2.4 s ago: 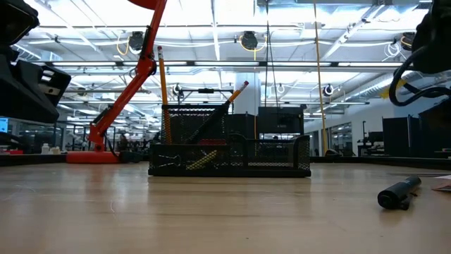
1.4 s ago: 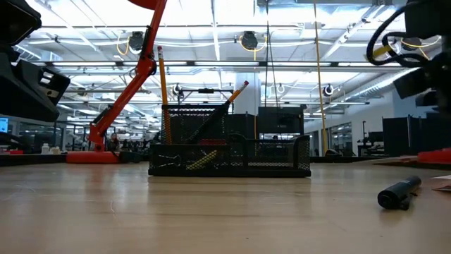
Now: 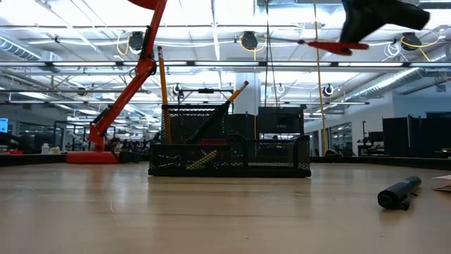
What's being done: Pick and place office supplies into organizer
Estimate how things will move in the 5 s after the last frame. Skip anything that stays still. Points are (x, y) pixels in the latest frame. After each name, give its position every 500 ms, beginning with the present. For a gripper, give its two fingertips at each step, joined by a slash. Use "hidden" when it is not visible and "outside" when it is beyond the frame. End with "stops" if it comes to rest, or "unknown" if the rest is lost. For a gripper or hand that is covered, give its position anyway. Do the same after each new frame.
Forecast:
red-handled scissors: (314, 44) hidden hidden hidden (231, 22) (229, 32) (228, 35) (227, 32) (227, 36) (227, 46) (229, 47)
robot's left gripper: outside outside outside outside (213, 31)/(215, 19) (215, 44)/(217, 33) (219, 36)/(220, 24) (236, 43)/(237, 31) (239, 43)/(241, 32) (239, 46)/(240, 44) (241, 43)/(241, 42)
robot's right gripper: (345, 59)/(344, 58) (327, 39)/(326, 38) (293, 3)/(292, 2) (273, 7)/(272, 6) (256, 27)/(256, 26) (255, 46)/(255, 44) (252, 45)/(252, 43) (250, 40)/(249, 39) (251, 45)/(250, 43) (252, 49)/(251, 47) (252, 49)/(251, 45)

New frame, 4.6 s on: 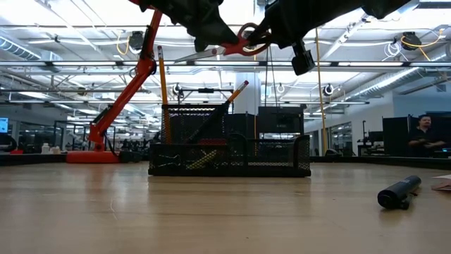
red-handled scissors: (228, 48) (229, 47) (232, 45) (238, 34) (239, 22) (217, 15) (196, 8) (180, 3) (187, 5) (186, 6) (202, 12)
robot's left gripper: (240, 45)/(240, 44) (242, 43)/(242, 42) (242, 42)/(242, 41) (250, 31)/(250, 30) (249, 8)/(249, 7) outside outside outside outside outside outside
robot's right gripper: (252, 49)/(251, 48) (253, 49)/(251, 45) (254, 49)/(250, 36) (255, 43)/(252, 26) (264, 29)/(263, 11) outside outside outside outside outside outside

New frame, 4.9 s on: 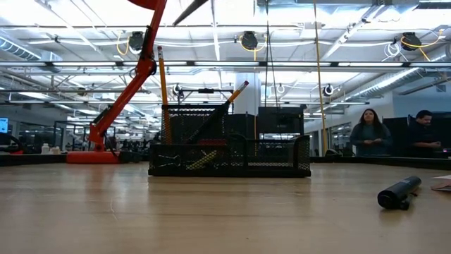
red-handled scissors: (194, 8) (233, 25) (230, 23) (232, 40) (227, 57) (210, 83) (205, 100) (210, 107) (212, 110) stops
robot's left gripper: outside outside outside (116, 26)/(116, 26) (116, 59)/(114, 58) (117, 61)/(113, 59) (116, 66)/(112, 64) (116, 66)/(112, 63) (116, 66)/(112, 63) (115, 70)/(112, 67) (115, 70)/(112, 67)
robot's right gripper: outside outside/(264, 1) (262, 1)/(262, 3) (263, 18)/(262, 19) (255, 28)/(255, 30) (229, 58)/(229, 59) (220, 80)/(220, 81) (221, 83)/(221, 85) (220, 77)/(220, 82) (244, 8)/(245, 17) (315, 7)/(314, 7)

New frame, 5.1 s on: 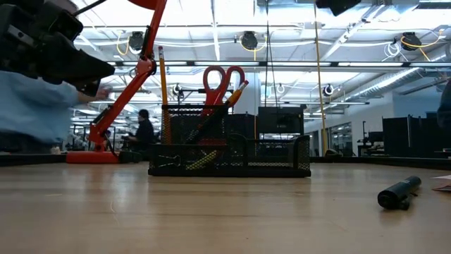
black pen: (400, 192) (400, 192) (400, 192) (400, 192) (400, 192) (400, 192) (400, 192) (400, 192) (400, 192) (400, 192) (378, 186)
robot's left gripper: (114, 70)/(110, 67) (108, 84)/(104, 82) (89, 71)/(83, 68) (92, 44)/(85, 41) outside outside outside (408, 42)/(431, 26) (384, 119)/outside (369, 188)/(437, 198) (304, 201)/(341, 223)
robot's right gripper: (321, 13)/(320, 14) (332, 9)/(332, 9) (340, 46)/(340, 46) (346, 44)/(346, 44) (342, 42)/(342, 42) (370, 5)/(370, 5) (409, 7)/(409, 7) (397, 3)/(397, 3) (385, 9)/(385, 9) (381, 10)/(381, 10) (379, 12)/(379, 12)

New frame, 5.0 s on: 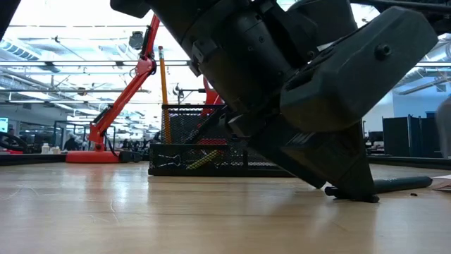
black pen: (378, 186) (378, 186) (374, 184) (333, 147) (283, 102) (235, 57) hidden hidden (157, 37) (166, 51) (167, 48)
robot's left gripper: (304, 201)/(341, 223) (323, 201)/(362, 214) (327, 215)/(331, 217) (349, 195)/(354, 198) (310, 117)/(312, 118) (216, 50)/(215, 50) outside outside (141, 21)/(140, 21) (160, 44)/(157, 46) (161, 40)/(158, 41)
robot's right gripper: (379, 12)/(379, 12) (379, 12)/(379, 12) (379, 12)/(379, 12) (379, 13)/(379, 13) (379, 13)/(379, 13) (378, 14)/(378, 14) (373, 22)/(373, 22) (369, 28)/(369, 28) (353, 52)/(353, 52) (352, 55)/(352, 55) (351, 59)/(351, 59)

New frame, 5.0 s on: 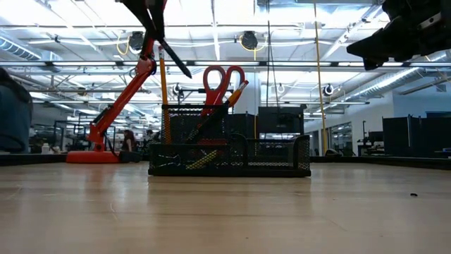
black pen: (167, 48) (180, 86) (185, 87) (186, 88) (184, 97) (185, 117) stops
yellow pencil: (166, 107) (166, 107) (167, 107) (166, 107) (167, 109) (178, 117) stops
robot's left gripper: (161, 40)/(158, 41) (175, 72)/(171, 73) (181, 76)/(178, 77) (180, 77)/(177, 78) (177, 79)/(173, 79) (178, 101)/(175, 101) (185, 98)/(172, 99) (202, 83)/(172, 90) (198, 55)/(169, 67) outside outside
robot's right gripper: (351, 59)/(351, 59) (349, 60)/(349, 60) (349, 61)/(349, 61) (349, 60)/(349, 60) (349, 60)/(349, 60) (349, 60)/(349, 60) (349, 60)/(349, 60) (349, 60)/(349, 60) (349, 60)/(349, 60) (350, 60)/(350, 60) (347, 36)/(347, 36)

